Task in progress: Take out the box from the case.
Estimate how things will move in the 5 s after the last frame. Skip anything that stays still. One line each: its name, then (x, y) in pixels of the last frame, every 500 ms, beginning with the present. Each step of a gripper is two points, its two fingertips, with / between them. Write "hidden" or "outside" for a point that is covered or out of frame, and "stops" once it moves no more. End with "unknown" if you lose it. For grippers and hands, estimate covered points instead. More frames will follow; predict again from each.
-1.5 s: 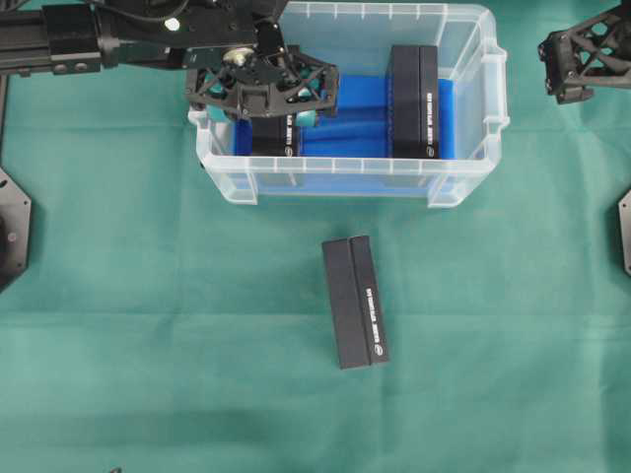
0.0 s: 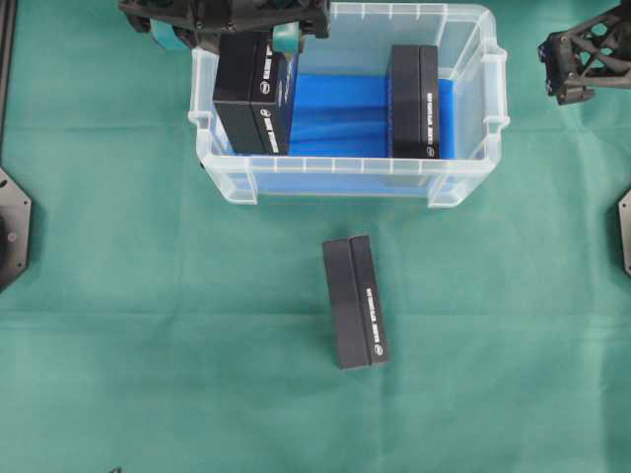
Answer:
black cardboard box: (256, 69) (256, 69) (256, 76) (257, 123) (244, 215) (235, 264) (228, 278) (229, 286) (233, 296) (235, 303) (236, 307)
left gripper: (215, 39)/(285, 41) (215, 39)/(284, 41) (216, 48)/(285, 50) (216, 105)/(288, 109) (203, 217)/(275, 223) (196, 280)/(264, 289) (193, 298)/(258, 306) (196, 307)/(256, 315) (199, 317)/(255, 326) (200, 324)/(255, 333) (196, 327)/(256, 336)

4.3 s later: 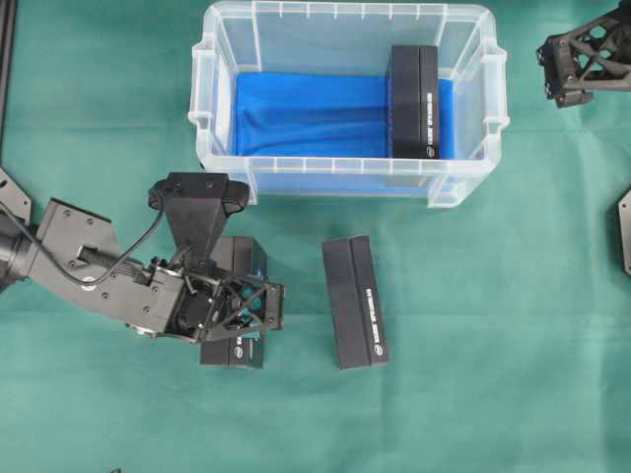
left gripper: (201, 323)/(254, 332) (197, 326)/(256, 335) (182, 325)/(252, 335) (153, 313)/(243, 323) (136, 306)/(235, 316) (49, 318)/(143, 327) (1, 294)/(77, 298) (19, 196)/(88, 199) (38, 97)/(98, 100) (46, 79)/(104, 79) (53, 77)/(110, 75)
right gripper: (570, 100)/(627, 93) (570, 100)/(627, 93) (570, 100)/(627, 93) (570, 100)/(627, 93) (570, 100)/(627, 93) (570, 100)/(627, 93) (570, 100)/(627, 93) (570, 100)/(627, 93) (571, 100)/(627, 93) (545, 94)/(614, 86) (514, 88)/(598, 77)

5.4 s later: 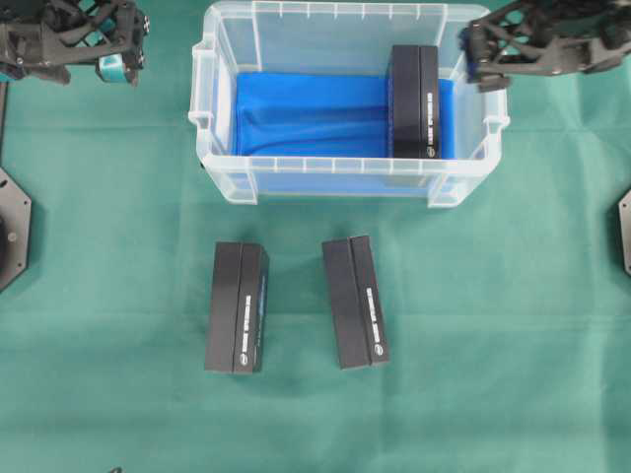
right gripper: (491, 84)/(587, 71) (452, 87)/(548, 75) (414, 90)/(510, 79) (391, 92)/(487, 81) (391, 92)/(487, 81) (387, 103)/(476, 92) (384, 112)/(469, 102) (382, 110)/(463, 103) (379, 111)/(459, 103) (382, 110)/(454, 104) (385, 109)/(448, 105)

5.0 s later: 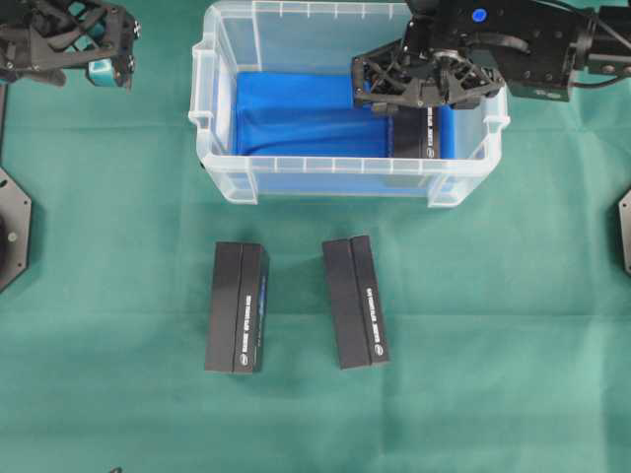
black cardboard box: (413, 102) (422, 94) (433, 82) (443, 61) (446, 58) (449, 55) (451, 80) (452, 121) (453, 163) (461, 215) (473, 275)
right gripper: (385, 109)/(448, 105) (392, 89)/(458, 85) (401, 67)/(469, 63) (411, 43)/(482, 40) (412, 40)/(486, 37) (414, 37)/(490, 34) (416, 68)/(491, 64) (417, 119)/(492, 115) (418, 169)/(493, 165) (426, 231)/(501, 228) (439, 301)/(514, 298)

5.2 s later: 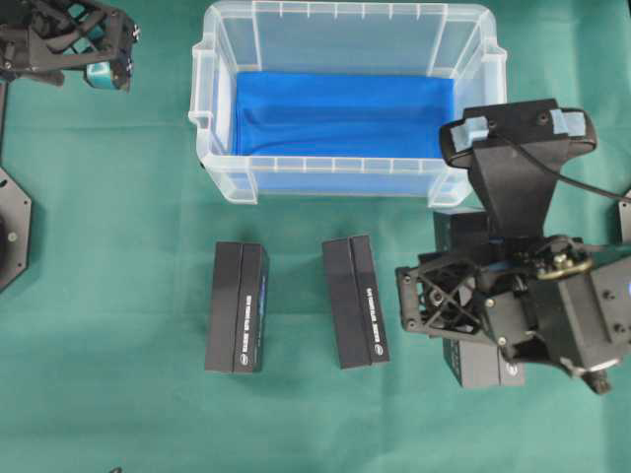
black cardboard box: (477, 298) (461, 305) (443, 297) (443, 301) (447, 308) (449, 314) (447, 311) (445, 309) stops
right gripper: (444, 327)/(519, 325) (432, 330)/(501, 330) (416, 316)/(477, 317) (415, 317)/(474, 317) (418, 322)/(478, 322) (421, 324)/(485, 324) (428, 313)/(504, 316) (434, 302)/(523, 307) (442, 292)/(547, 299) (471, 286)/(584, 293) (554, 286)/(629, 290)

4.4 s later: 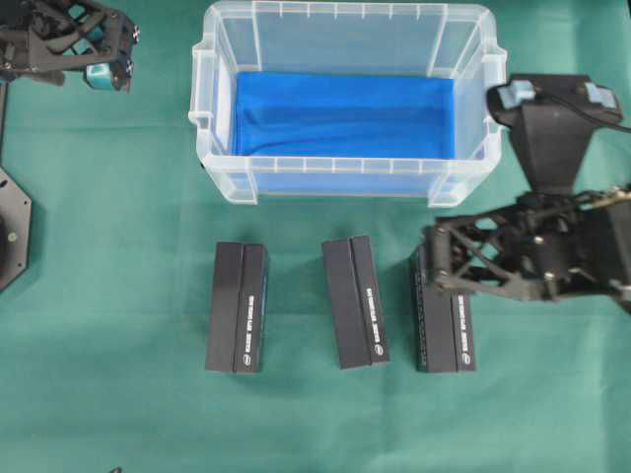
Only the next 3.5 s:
right gripper: (452, 286)/(572, 293) (548, 289)/(629, 294) (576, 275)/(629, 277) (573, 178)/(629, 174) (570, 114)/(627, 109) (567, 98)/(626, 93) stops

